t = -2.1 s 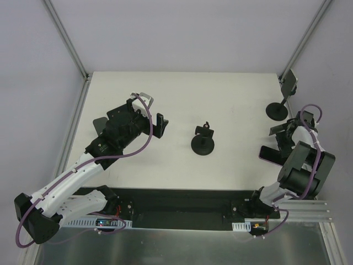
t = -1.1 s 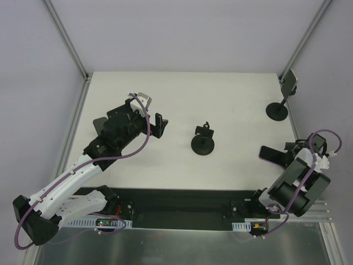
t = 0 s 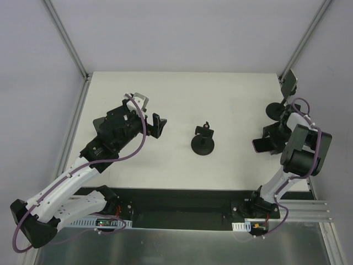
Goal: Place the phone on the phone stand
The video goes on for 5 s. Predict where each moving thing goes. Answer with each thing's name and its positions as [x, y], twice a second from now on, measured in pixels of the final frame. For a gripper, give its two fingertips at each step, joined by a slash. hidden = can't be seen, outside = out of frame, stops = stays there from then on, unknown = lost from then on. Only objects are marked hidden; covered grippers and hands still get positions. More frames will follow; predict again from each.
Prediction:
black phone with purple edge: [268, 144] [269, 145] [268, 146] [261, 142] [249, 133] [221, 131] [188, 145] [172, 152] [155, 150] [153, 147] [150, 145]
robot's left gripper: [147, 109]/[166, 119] [146, 109]/[166, 119] [146, 109]/[166, 119] [146, 109]/[166, 119] [161, 111]/[177, 124] [185, 115]/[195, 124] [182, 138]/[189, 144] [178, 153]/[178, 154] [155, 151]/[155, 151] [152, 147]/[152, 147] [150, 148]/[150, 148]
robot's right gripper: [265, 138]/[273, 154] [265, 141]/[271, 155] [265, 143]/[270, 154] [256, 143]/[263, 155] [244, 129]/[256, 135] [218, 132]/[231, 127] [185, 156]/[196, 144] [175, 160]/[185, 146] [176, 171]/[192, 155] [158, 168]/[169, 157] [164, 156]/[168, 150]

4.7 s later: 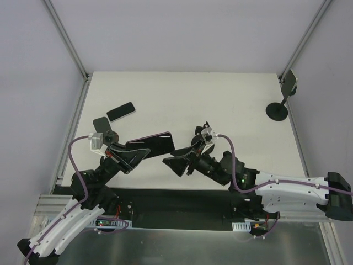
black phone with purple edge: [150, 146] [150, 145] [151, 144] [167, 145] [178, 151] [179, 159] [178, 165] [172, 163] [160, 155] [162, 153] [164, 154]
robot's left gripper: [149, 147]/[149, 147] [150, 147]/[150, 148] [151, 145]/[151, 145] [133, 148]/[139, 151] [149, 148]/[163, 154] [169, 152]/[177, 160] [175, 165]/[177, 169] [173, 176]/[173, 176] [160, 161]/[160, 162] [163, 158]/[163, 158] [165, 156]/[164, 160]
robot's right gripper: [163, 159]/[170, 152] [164, 151]/[165, 149] [159, 142]/[159, 142] [175, 140]/[175, 140] [190, 152]/[190, 153] [186, 158]/[187, 158] [185, 158]/[186, 159] [179, 165]/[180, 165] [164, 178]/[169, 169] [159, 172]/[162, 166] [161, 171]/[161, 170]

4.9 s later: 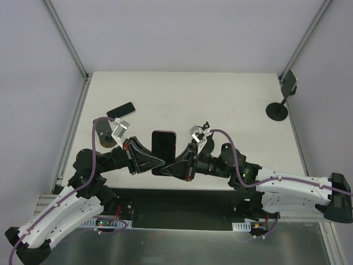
black phone with purple edge: [164, 153] [165, 161] [160, 163] [152, 149] [158, 126] [164, 122] [166, 126] [171, 134] [178, 147] [183, 154] [183, 154]
black round-base clamp stand: [203, 140] [203, 140] [203, 140] [203, 140] [203, 140] [203, 140] [202, 138] [190, 142] [171, 155] [165, 164] [164, 165]
robot's left gripper: [165, 158]/[165, 159] [169, 155]/[169, 157] [169, 159]/[169, 160] [148, 145]/[149, 146] [161, 119]/[161, 119] [167, 114]/[168, 114] [170, 123]/[170, 123] [174, 128]/[174, 129] [185, 147]/[185, 148] [188, 151]/[188, 152] [188, 151]/[188, 152]
robot's right gripper: [160, 169]/[160, 169] [164, 180]/[164, 179] [164, 182]/[164, 179] [197, 157]/[216, 153] [209, 137]/[225, 136] [207, 137]/[213, 136] [211, 134]/[214, 134] [201, 134]/[201, 134] [183, 142]/[183, 142] [176, 151]/[177, 151] [179, 150]/[179, 149]

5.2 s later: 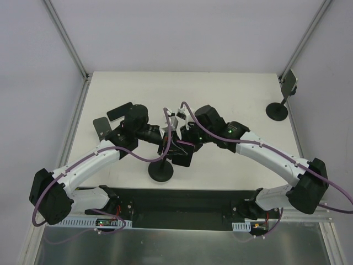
black phone with purple edge: [183, 154] [184, 154] [184, 151] [184, 145] [181, 133] [179, 126] [183, 131] [182, 137] [179, 134] [180, 129] [180, 129]
black round-base clamp stand: [165, 164] [166, 163] [167, 160] [172, 153] [181, 141] [176, 135] [179, 135] [179, 140] stops
robot's left gripper: [188, 151]/[188, 151] [189, 150]/[189, 151] [188, 149]/[188, 149] [187, 135]/[187, 136] [184, 129]/[184, 130] [178, 118]/[179, 119] [187, 131]/[187, 132] [186, 134]/[188, 141] [171, 122]/[176, 139] [163, 114]/[172, 130] [165, 115]/[174, 130]
robot's right gripper: [180, 149]/[180, 148] [181, 147]/[181, 147] [183, 147]/[184, 146] [189, 138]/[189, 138] [195, 135]/[196, 135] [192, 145]/[193, 145] [198, 155]/[214, 144] [192, 147]/[204, 134] [183, 139]/[190, 127] [184, 132]/[192, 119] [182, 128]/[187, 115]

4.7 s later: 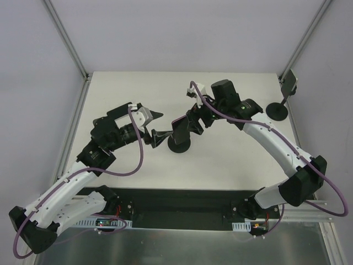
black phone with purple edge: [181, 130] [180, 129] [183, 128] [204, 122] [259, 107] [281, 107] [283, 107] stops
black round-base clamp stand: [179, 139] [179, 139] [183, 139] [204, 135] [255, 123] [276, 122] [279, 122] stops
robot's left gripper: [164, 115]/[173, 130] [165, 115]/[174, 130] [164, 114]/[172, 127] [162, 114]/[170, 127] [163, 113]/[171, 125] [165, 114]/[173, 126] [167, 114]/[174, 126] [167, 114]/[174, 126] [167, 114]/[174, 126] [153, 108]/[167, 117] [107, 105]/[128, 99]
robot's right gripper: [188, 129]/[197, 116] [179, 127]/[181, 120] [179, 126]/[179, 124] [206, 119]/[207, 118] [270, 103]/[272, 103] [289, 102]/[291, 102] [288, 102]/[290, 102] [286, 99]/[303, 99] [289, 83]/[316, 83] [225, 125]/[246, 124] [193, 153]/[210, 145]

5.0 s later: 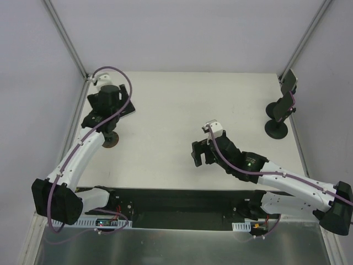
grey stand with brown round base: [106, 132] [106, 132] [106, 132] [107, 132] [130, 136] [155, 145] [162, 150] [162, 150] [162, 150] [176, 150] [223, 144]
robot's left gripper: [104, 106]/[124, 100] [87, 124]/[107, 117] [91, 126]/[111, 123] [96, 126]/[109, 124] [112, 123]/[125, 123] [154, 136]/[165, 143] [154, 127]/[169, 138] [136, 122]/[154, 131] [130, 119]/[149, 126] [131, 119]/[149, 127] [133, 120]/[151, 128]
robot's right gripper: [192, 153]/[210, 145] [196, 158]/[212, 149] [199, 160]/[215, 150] [196, 162]/[212, 153] [195, 162]/[211, 154] [192, 162]/[209, 154] [179, 155]/[196, 148] [167, 147]/[179, 143] [161, 146]/[166, 144] [167, 144]/[167, 144] [228, 136]/[228, 136]

